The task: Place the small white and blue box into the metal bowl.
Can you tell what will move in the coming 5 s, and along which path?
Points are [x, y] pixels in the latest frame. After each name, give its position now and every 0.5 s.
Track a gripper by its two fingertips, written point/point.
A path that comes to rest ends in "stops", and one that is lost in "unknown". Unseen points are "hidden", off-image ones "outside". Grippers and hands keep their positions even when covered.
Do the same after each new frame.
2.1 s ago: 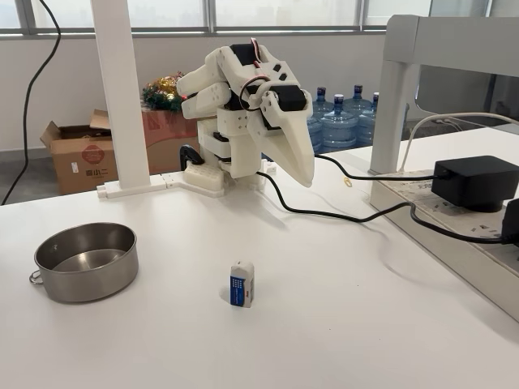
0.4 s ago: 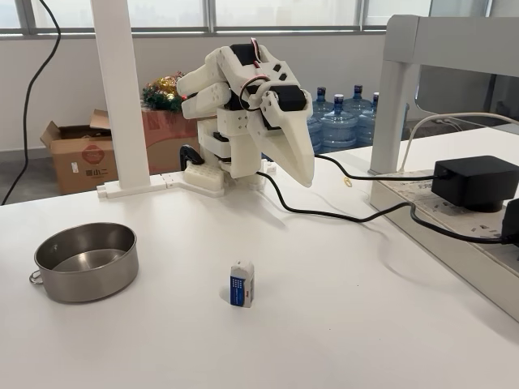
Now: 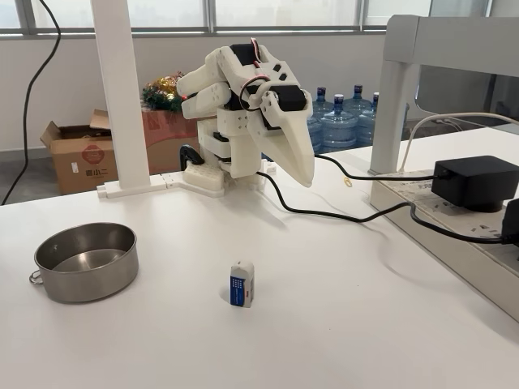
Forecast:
gripper: [310, 187]/[311, 187] [310, 187]/[311, 187] [301, 190]/[302, 189] [285, 170]/[285, 169] [285, 166]/[284, 165] [259, 178]/[258, 178] [262, 195]/[261, 195] [263, 213]/[262, 213] [245, 232]/[243, 232] [246, 248]/[226, 247] [258, 259]/[224, 259]

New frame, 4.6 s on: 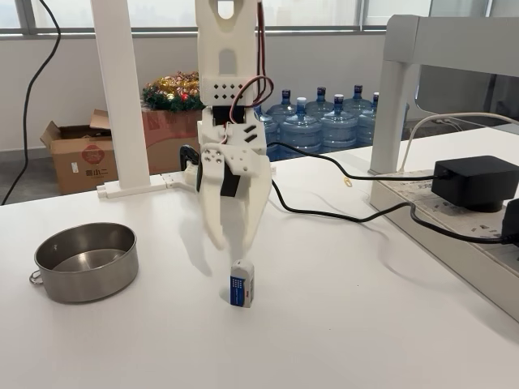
small white and blue box: [242, 284] [242, 284] [242, 284] [242, 284] [241, 284] [238, 284] [236, 279] [235, 266] [157, 202] [98, 193] [94, 196]
gripper: [246, 251]/[226, 250] [267, 259]/[232, 260] [266, 266]/[221, 268] [267, 283]/[220, 285] [268, 293]/[226, 296] [253, 295]/[223, 295] [250, 294]/[233, 294] [248, 281]/[234, 281] [164, 208]/[150, 206] [93, 196]/[82, 192] [84, 198]/[72, 194]

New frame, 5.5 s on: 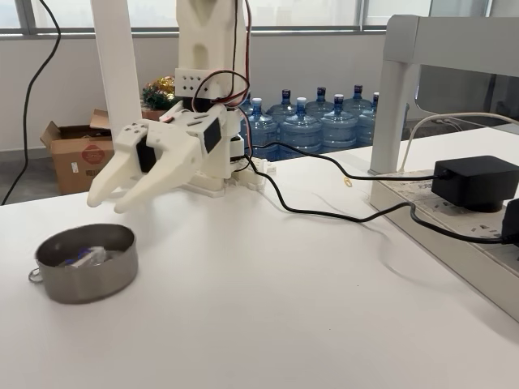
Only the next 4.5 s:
gripper: [114, 210]/[93, 204] [114, 210]/[95, 205] [159, 215]/[157, 215] [312, 204]/[311, 204] [344, 179]/[343, 178] [360, 150]/[360, 149] [340, 182]/[341, 181] [320, 187]/[320, 187] [310, 189]/[311, 189] [310, 189]/[311, 189]

